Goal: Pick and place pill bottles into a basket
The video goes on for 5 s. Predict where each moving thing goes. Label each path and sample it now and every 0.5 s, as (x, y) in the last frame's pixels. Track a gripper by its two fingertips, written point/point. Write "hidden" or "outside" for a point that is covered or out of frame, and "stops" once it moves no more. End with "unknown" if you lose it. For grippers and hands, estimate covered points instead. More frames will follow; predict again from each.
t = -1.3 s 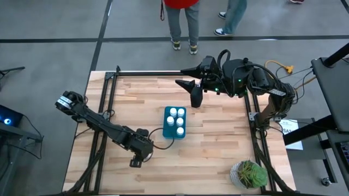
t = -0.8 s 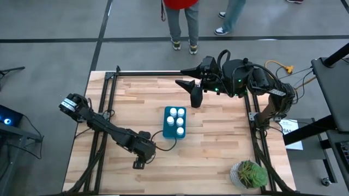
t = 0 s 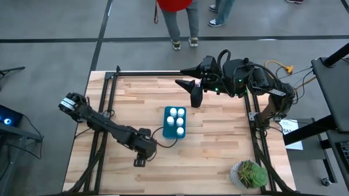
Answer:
robot's left gripper: (150, 150)/(149, 156) (157, 140)/(156, 145) (166, 123)/(166, 128) (171, 125)/(172, 130) (175, 127)/(175, 132) (175, 127)/(175, 132) (172, 127)/(172, 132) (171, 126)/(172, 133) (171, 118)/(171, 126) (151, 100)/(151, 107) (133, 92)/(133, 92)
robot's right gripper: (176, 81)/(180, 72) (177, 79)/(181, 70) (177, 76)/(181, 67) (177, 76)/(181, 67) (177, 76)/(181, 67) (177, 77)/(182, 68) (178, 78)/(182, 68) (178, 78)/(182, 68) (178, 75)/(182, 66) (197, 65)/(201, 56) (232, 57)/(233, 52)

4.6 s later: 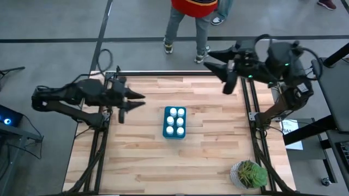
robot's left gripper: (146, 97)/(146, 102) (131, 89)/(131, 89) (109, 84)/(109, 84) (105, 86)/(105, 86) (118, 92)/(118, 92) (132, 103)/(132, 103) (138, 113)/(138, 113) stops
robot's right gripper: (202, 64)/(206, 55) (240, 56)/(240, 53) (264, 63)/(264, 63) (273, 78)/(273, 78) (256, 88)/(256, 88) (227, 100)/(227, 100) (222, 105)/(222, 105) stops

